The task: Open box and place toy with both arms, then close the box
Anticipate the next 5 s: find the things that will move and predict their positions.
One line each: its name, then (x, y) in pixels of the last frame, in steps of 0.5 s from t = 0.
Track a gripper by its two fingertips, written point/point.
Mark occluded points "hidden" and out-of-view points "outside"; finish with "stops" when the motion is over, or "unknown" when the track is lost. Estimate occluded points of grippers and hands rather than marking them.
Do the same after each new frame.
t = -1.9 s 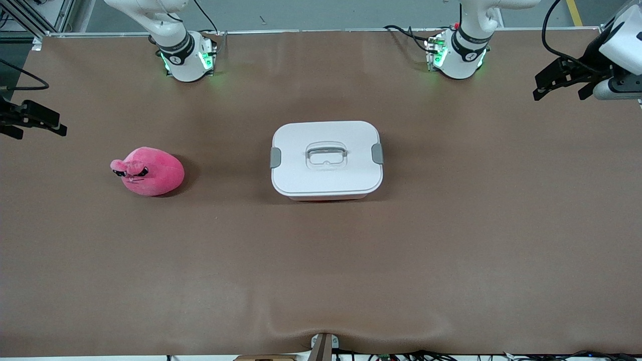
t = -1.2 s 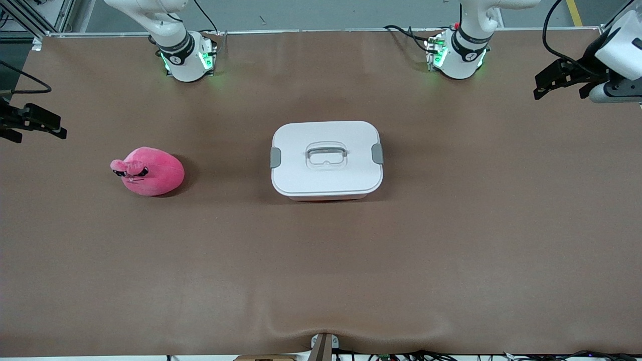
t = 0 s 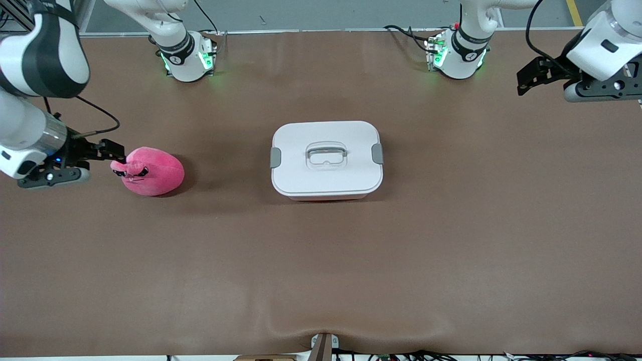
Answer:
pink plush toy: (149, 171) (149, 171) (149, 171) (149, 171) (142, 169) (135, 167) (128, 164) (125, 160) (121, 160) (125, 159) (148, 155)
white box lid with grey handle and clips: (326, 158) (326, 158) (326, 158) (326, 158) (326, 158) (326, 158) (326, 158) (326, 158) (326, 157) (330, 154) (345, 147)
robot's left gripper: (520, 92)/(562, 91) (477, 107)/(517, 101) (427, 124)/(460, 107) (382, 131)/(403, 104) (344, 143)/(350, 114) (337, 153)/(337, 129) (335, 157)/(335, 136) (328, 159)/(327, 140) (325, 153)/(325, 142) stops
robot's right gripper: (89, 166)/(123, 160) (112, 169)/(141, 162) (122, 168)/(145, 161) (130, 167)/(140, 164) (129, 167)/(132, 166) (112, 156)/(114, 155) (100, 149)/(102, 148) (98, 144)/(100, 142) (93, 143)/(96, 141) (91, 142)/(94, 141) (101, 141)/(103, 139)

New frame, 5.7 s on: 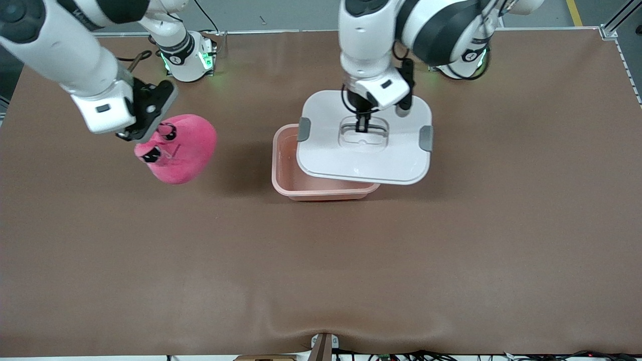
pink plush toy: (179, 148) (231, 144) (267, 140) (277, 142) (280, 145) (292, 150) (313, 157) (333, 164) hidden hidden hidden
white box lid with grey handle and clips: (364, 137) (412, 147) (455, 152) (464, 153) (464, 155) (449, 153) (422, 149) (395, 144) (353, 153) (337, 160) (329, 159)
robot's left gripper: (361, 130)/(361, 128) (413, 139)/(414, 136) (457, 146)/(458, 144) (475, 154)/(477, 152) (467, 156)/(468, 153) (464, 153)/(465, 151) (460, 152)/(462, 150) (396, 140)/(398, 138) (352, 149)/(353, 146) (334, 155)/(334, 153) (326, 153)/(326, 151)
robot's right gripper: (157, 129)/(159, 127) (215, 123)/(215, 120) (263, 115)/(262, 113) (273, 116)/(273, 114) (277, 125)/(276, 123) (280, 129)/(278, 122) (283, 135)/(275, 111) (235, 143)/(238, 113) (140, 163)/(163, 132) (71, 166)/(113, 143) (50, 149)/(93, 142)

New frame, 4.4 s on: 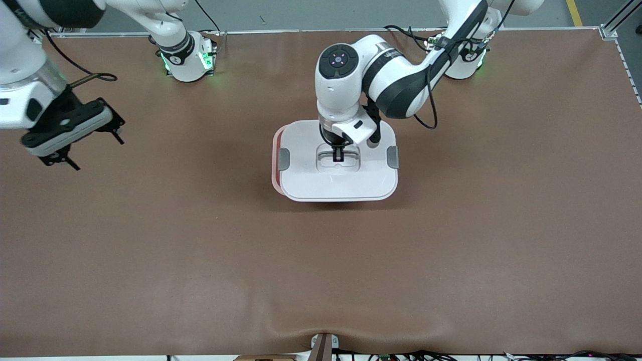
robot's left gripper: (338, 156)/(337, 154) (327, 153)/(327, 151) stops
robot's right gripper: (80, 167)/(120, 143) (51, 150)/(95, 142) (40, 144)/(79, 143) (46, 145)/(83, 145) (55, 146)/(93, 144) (59, 146)/(97, 144) (61, 146)/(99, 144) (70, 146)/(109, 142) (81, 149)/(120, 143) (83, 149)/(123, 142) (73, 147)/(113, 140)

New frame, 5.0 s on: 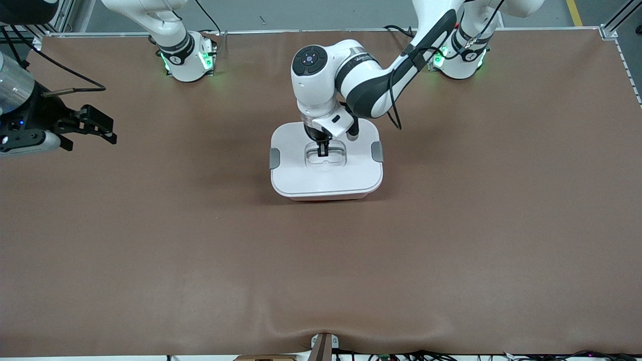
robot's left gripper: (324, 152)/(324, 150) (323, 152)/(323, 150) (325, 153)/(325, 151) (326, 157)/(326, 150) (345, 166)/(350, 138) (407, 167)/(424, 137) (463, 167)/(493, 143) (502, 150)/(543, 137) (531, 122)/(575, 119) (529, 98)/(573, 95) (523, 98)/(565, 97)
robot's right gripper: (74, 146)/(114, 140) (57, 143)/(97, 139) (44, 140)/(85, 136) (32, 132)/(74, 131) (27, 139)/(67, 139) (25, 134)/(66, 134) (27, 135)/(69, 133) (35, 136)/(77, 131) (37, 134)/(79, 128) stops

